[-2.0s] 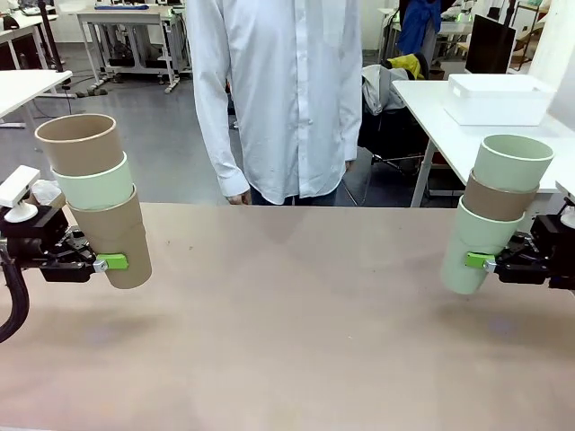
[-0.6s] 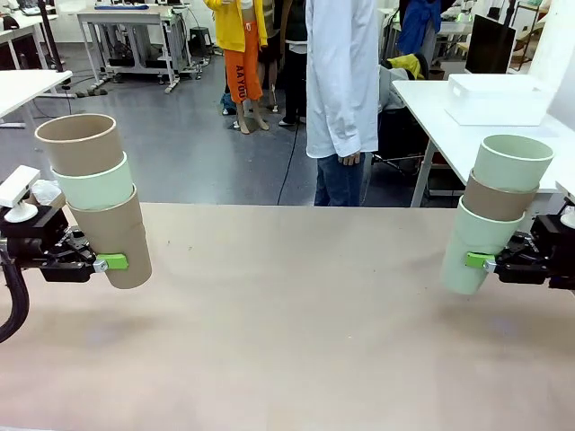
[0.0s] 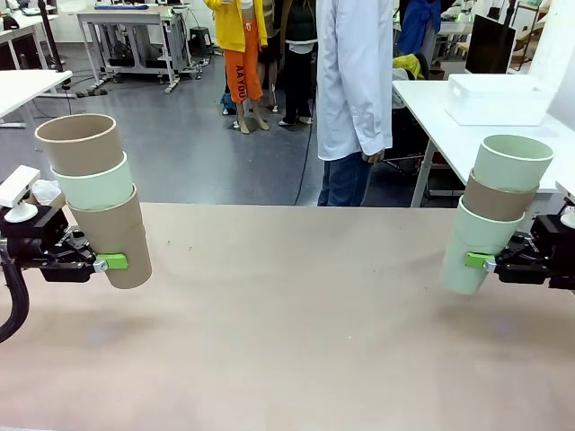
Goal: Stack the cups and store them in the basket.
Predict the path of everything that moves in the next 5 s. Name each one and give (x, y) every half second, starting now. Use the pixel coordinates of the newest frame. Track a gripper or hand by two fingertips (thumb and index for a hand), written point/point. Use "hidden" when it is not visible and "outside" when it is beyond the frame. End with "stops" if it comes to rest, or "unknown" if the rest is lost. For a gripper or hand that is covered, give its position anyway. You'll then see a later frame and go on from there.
white plastic basket: (498, 100) (498, 100) (498, 100) (491, 74) (482, 54) (464, 60) (446, 65) (407, 88) (362, 114) (318, 141) (307, 170)
hand on the left: (382, 158)/(376, 163) (530, 65)/(534, 74) (549, 83)/(557, 77) (525, 58)/(536, 62) (502, 38)/(513, 50) (481, 42)/(485, 55) (460, 46)/(457, 59) (395, 64)/(392, 79) (319, 85)/(319, 102) (243, 107)/(246, 126) (217, 132)/(222, 148)
hand on the right: outside (429, 80)/(425, 87) (459, 76)/(458, 89) outside outside outside (461, 35)/(456, 42) (442, 57)/(437, 67) (419, 84)/(412, 98) (396, 111)/(388, 129) (396, 138)/(388, 157)

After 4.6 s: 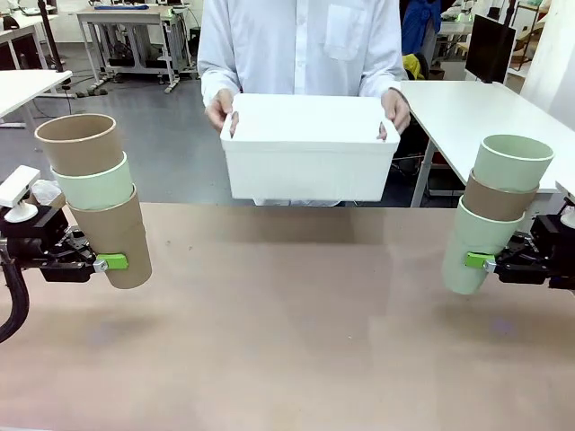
white plastic basket: (309, 146) (307, 176) (305, 205) (303, 229) (304, 231) (305, 234) (306, 235) stops
brown-green-brown cup stack: (98, 198) (98, 198) (98, 198) (98, 198) (98, 198) (98, 198) (98, 198) (98, 198) (98, 198) (98, 191) (117, 144)
hand on the left: (227, 111)/(231, 130) (214, 137)/(220, 153) (201, 163)/(210, 176) (191, 183)/(202, 194) (193, 185)/(204, 196) (195, 186)/(206, 197) (195, 194)/(207, 204) (193, 206)/(207, 214) (192, 218)/(207, 224) (192, 224)/(207, 229) (192, 224)/(207, 229)
hand on the right: (391, 117)/(383, 135) (397, 143)/(390, 163) (404, 170)/(397, 191) (409, 192)/(403, 214) (412, 195)/(406, 217) (415, 197)/(409, 221) (415, 193)/(410, 217) (413, 184)/(409, 209) (411, 175)/(409, 202) stops
robot's left gripper: (128, 261)/(144, 231) (128, 261)/(144, 231) (128, 261)/(144, 231) (128, 261)/(144, 231) (128, 261)/(144, 231) (128, 261)/(144, 231) (128, 261)/(144, 231) (128, 261)/(144, 231) (128, 261)/(144, 231) (128, 260)/(144, 230) (126, 213)/(142, 184)

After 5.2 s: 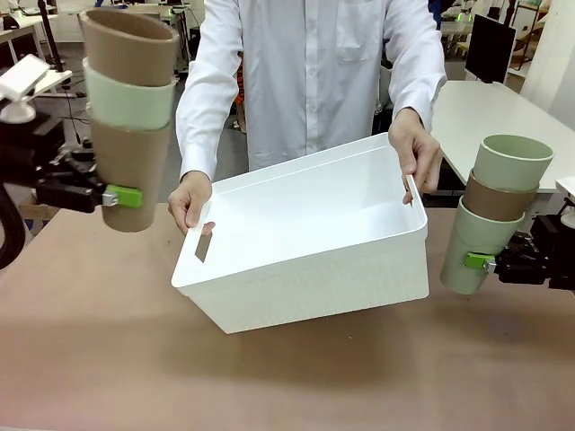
white plastic basket: (309, 236) (308, 235) (309, 234) (309, 233) (309, 232) (309, 232) (311, 237) (312, 236) (301, 230) stops
brown-green-brown cup stack: (129, 116) (240, 141) (268, 175) (295, 210) (309, 229) (312, 237) (296, 277) (295, 276) (291, 261) stops
hand on the left: (191, 224)/(207, 229) (191, 224)/(207, 229) (192, 223)/(207, 228) (192, 223)/(207, 227) (194, 222)/(208, 225) (194, 222)/(209, 224) (200, 230)/(211, 237) (199, 226)/(212, 229) (185, 187)/(197, 195) (186, 187)/(197, 195) (187, 174)/(197, 183)
hand on the right: (408, 171)/(407, 198) (406, 171)/(405, 198) (406, 172)/(405, 194) (405, 173)/(404, 189) (404, 173)/(403, 187) (404, 173)/(403, 187) (405, 192)/(403, 201) (409, 189)/(406, 199) (417, 191)/(408, 203) (419, 194)/(408, 205) (417, 204)/(405, 213)
robot's left gripper: (143, 199)/(157, 170) (219, 215)/(221, 184) (253, 232)/(250, 204) (270, 257)/(268, 230) (279, 272)/(277, 247) (284, 273)/(282, 246) (281, 270)/(280, 242) (239, 220)/(245, 194) (99, 184)/(116, 154) (65, 187)/(82, 154) (71, 187)/(88, 154)

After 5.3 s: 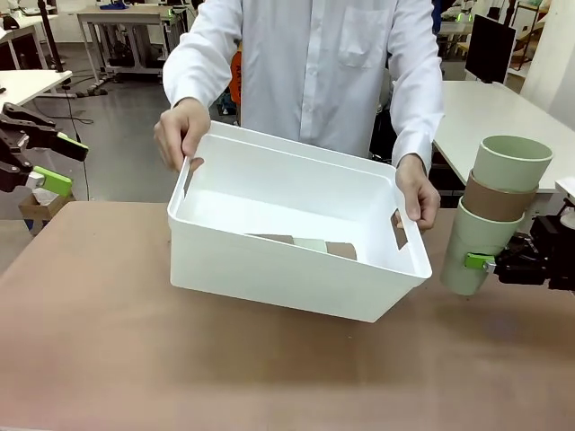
white plastic basket: (295, 224) (299, 226) (303, 228) (307, 230) (308, 228) (309, 233) (311, 235) (311, 235) (313, 233) (315, 233) (309, 232)
brown-green-brown cup stack: (287, 258) (303, 265) (319, 271) (335, 278) (337, 277) (338, 282) (339, 284) (339, 283) (342, 281) (344, 282) (338, 278)
green-brown-green cup stack: (493, 212) (501, 176) (508, 140) (516, 104) (420, 108) (378, 146) (349, 156) (327, 171) (317, 188) (309, 205) (301, 215)
hand on the left: (188, 154)/(195, 165) (198, 150)/(203, 162) (208, 146)/(211, 158) (218, 142)/(219, 154) (219, 140)/(221, 153) (219, 148)/(221, 160) (219, 151)/(220, 163) stops
hand on the right: (414, 217)/(400, 224) (419, 224)/(402, 230) (424, 231)/(404, 237) (429, 238)/(406, 243) (429, 234)/(406, 241) (430, 240)/(406, 246) (430, 242)/(407, 248) (431, 240)/(408, 247) (433, 239)/(410, 246) (436, 238)/(413, 245) (426, 238)/(407, 245)
robot's right gripper: (451, 235)/(461, 259) (451, 235)/(461, 259) (459, 216)/(468, 239) (481, 142)/(478, 160) (415, 153)/(403, 176) (388, 181)/(374, 208) (363, 181)/(348, 206) (345, 195)/(331, 220) (337, 205)/(326, 233) (329, 219)/(320, 246) (320, 225)/(311, 253)

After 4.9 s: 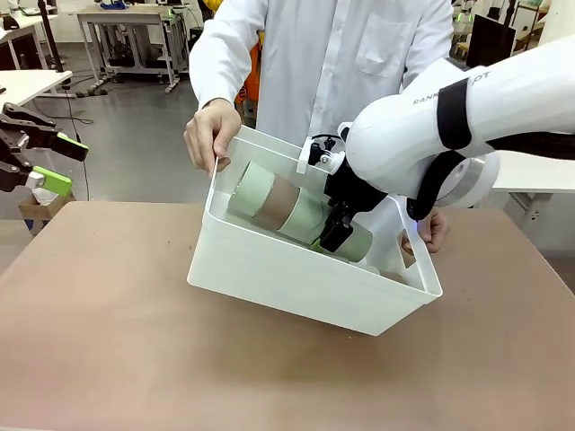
white plastic basket: (310, 233) (308, 229) (311, 226) (311, 224) (306, 221) (309, 215) (308, 212) (305, 210) (303, 200) (303, 176) (304, 153)
brown-green-brown cup stack: (339, 279) (337, 275) (340, 273) (341, 267) (338, 258) (342, 249) hidden hidden hidden hidden hidden
green-brown-green cup stack: (299, 213) (310, 220) (318, 225) (322, 227) (323, 223) (326, 216) (325, 213) (322, 211) (319, 200) (315, 176) (312, 152)
hand on the left: (220, 154)/(222, 164) (218, 151)/(220, 161) (221, 147)/(223, 158) (214, 151)/(218, 162) (198, 162)/(206, 172) (198, 162)/(206, 173) (196, 161)/(205, 172) (194, 158)/(203, 169) (197, 150)/(205, 161) (210, 132)/(216, 144) (223, 115)/(227, 127)
hand on the right: (427, 239)/(407, 246) (425, 236)/(407, 243) (428, 233)/(409, 239) (429, 221)/(409, 229) (424, 198)/(408, 210) (425, 182)/(412, 197) (422, 177)/(410, 194) (419, 176)/(407, 193) (411, 166)/(400, 184) (395, 145)/(388, 162) (379, 124)/(375, 141)
robot's right gripper: (320, 224)/(312, 251) (324, 217)/(315, 248) (337, 190)/(328, 222) (377, 142)/(369, 173) (509, 92)/(511, 117) outside stops

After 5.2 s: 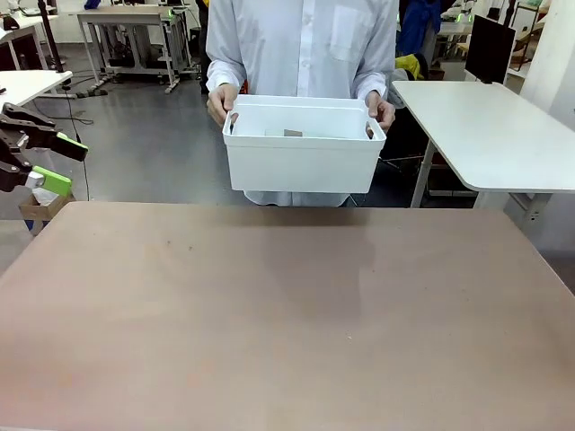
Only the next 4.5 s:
white plastic basket: (304, 144) (352, 124) (400, 105) (443, 91) (463, 98) (484, 105) (492, 108) stops
green-brown-green cup stack: (310, 143) (359, 124) (409, 106) (452, 92) (469, 99) (486, 106) (492, 109) stops
hand on the left: (228, 108)/(231, 120) (295, 100)/(293, 110) (362, 92)/(356, 100) (424, 88)/(414, 93) (462, 95)/(456, 102) (501, 103)/(497, 110) (508, 103)/(506, 114) (438, 141)/(433, 150) (384, 168)/(378, 173) (373, 168)/(368, 172)
hand on the right: (373, 115)/(370, 132) (400, 90)/(401, 104) (427, 65)/(432, 76) (450, 47)/(459, 55) (458, 59)/(466, 65) (466, 70)/(473, 75) (451, 73)/(455, 78) outside outside outside

